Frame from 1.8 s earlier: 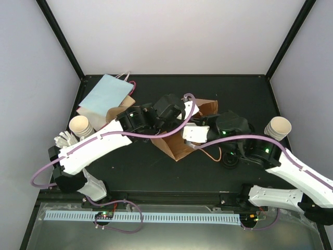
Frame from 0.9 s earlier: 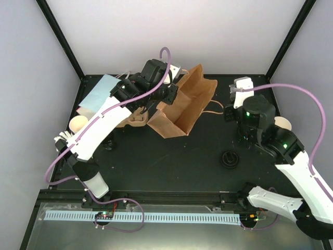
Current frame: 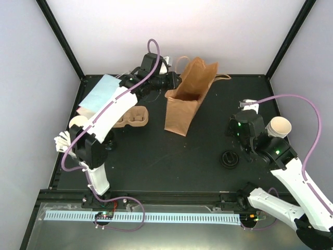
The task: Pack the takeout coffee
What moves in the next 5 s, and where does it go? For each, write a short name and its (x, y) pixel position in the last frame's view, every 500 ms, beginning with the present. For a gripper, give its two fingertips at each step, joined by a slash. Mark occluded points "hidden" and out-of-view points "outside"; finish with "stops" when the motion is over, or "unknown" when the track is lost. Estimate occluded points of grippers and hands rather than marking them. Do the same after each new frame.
left gripper: (181, 82)/(182, 80) (171, 89)/(174, 81) (141, 119)/(144, 108) (136, 140)/(137, 131) (139, 142)/(140, 133) (140, 143)/(141, 135) (142, 142)/(143, 136) (145, 142)/(146, 137) stops
right gripper: (226, 134)/(229, 122) (215, 136)/(217, 122) (208, 143)/(210, 128) (208, 145)/(210, 130) (209, 141)/(211, 125) (219, 136)/(223, 120) (223, 134)/(228, 119) (231, 131)/(237, 116) (247, 125)/(253, 114) (260, 124)/(265, 118) (268, 124)/(273, 121)

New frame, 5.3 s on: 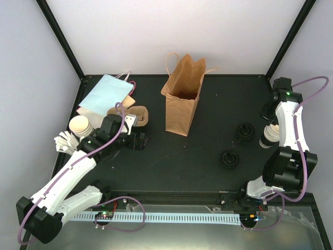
black paper coffee cup: (275, 131) (272, 129) (273, 126) (272, 127) (272, 127) (273, 127) (273, 125) (272, 126) (271, 126) (273, 125) (275, 123)
stack of paper cups: (273, 134) (267, 132) (267, 128) (267, 130) (268, 130) (269, 129) (269, 128) (267, 128) (266, 129) (268, 128) (270, 127)
black cup lid: (246, 131) (244, 130) (239, 127) stops
stack of black lids: (245, 133) (243, 131) (238, 129) stops
right gripper: (268, 124)/(273, 121) (267, 123)/(272, 122) (270, 121)/(273, 119) (267, 120)/(271, 119) (267, 120)/(271, 119) (267, 119)/(271, 118) (266, 117)/(270, 117) (265, 118)/(269, 117) (263, 118)/(268, 118) (267, 117)/(271, 116) (269, 115)/(273, 114)

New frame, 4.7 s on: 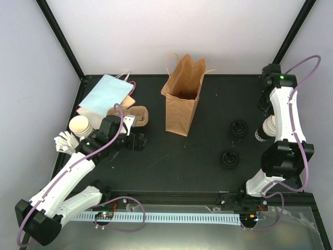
black paper coffee cup: (274, 124) (276, 121) (278, 119) (262, 118) (233, 119) (208, 120) (198, 127) (189, 133) (181, 139) (181, 139) hidden
right gripper: (268, 116)/(273, 116) (269, 114)/(273, 113) (270, 112)/(274, 111) (257, 113)/(260, 111) (233, 116)/(236, 113) (211, 121)/(213, 116) (199, 129)/(201, 125) (187, 137)/(189, 133) (175, 143)/(177, 139) (173, 144)/(176, 139) (169, 149)/(172, 140)

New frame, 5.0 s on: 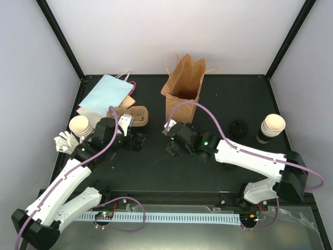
right gripper: (168, 150)/(172, 141) (202, 134)/(200, 119) (213, 141)/(213, 127) (222, 130)/(222, 122) (226, 127)/(225, 120) (226, 127)/(226, 120) stops

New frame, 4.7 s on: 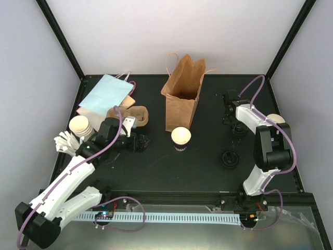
black cup lid: (239, 127) (239, 127) (239, 127) (237, 126) (229, 126) (213, 129) (196, 132) (183, 134) stops
left gripper: (149, 143)/(150, 138) (149, 143)/(150, 138) (149, 143)/(150, 138) (149, 143)/(151, 138) (151, 142)/(152, 138) (155, 141)/(157, 136) (159, 139)/(161, 134) (163, 137)/(164, 132) (164, 137)/(166, 133) (165, 137)/(167, 133) (167, 137)/(168, 132)
right gripper: (226, 125)/(226, 119) (229, 125)/(229, 120) (231, 125)/(232, 121) (230, 125)/(231, 121) (222, 125)/(223, 120) (209, 131)/(208, 125) (195, 136)/(193, 130) (184, 141)/(181, 134) stops

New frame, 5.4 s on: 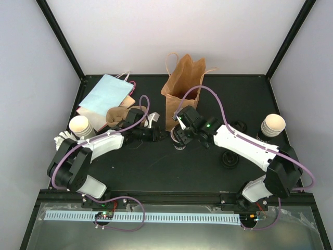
left gripper: (169, 137)/(170, 132) (169, 137)/(170, 131) (169, 137)/(170, 131) (170, 137)/(171, 131) (170, 137)/(171, 131) (170, 137)/(170, 130) (168, 135)/(169, 129) (166, 133)/(166, 128) (167, 132)/(167, 126) (170, 131)/(170, 125) (170, 131)/(170, 125)
right gripper: (182, 142)/(178, 135) (180, 140)/(177, 134) (179, 138)/(175, 133) (178, 141)/(174, 135) (177, 141)/(173, 135) (176, 140)/(172, 134) (176, 139)/(171, 133) (175, 138)/(171, 132) (174, 137)/(170, 131) stops

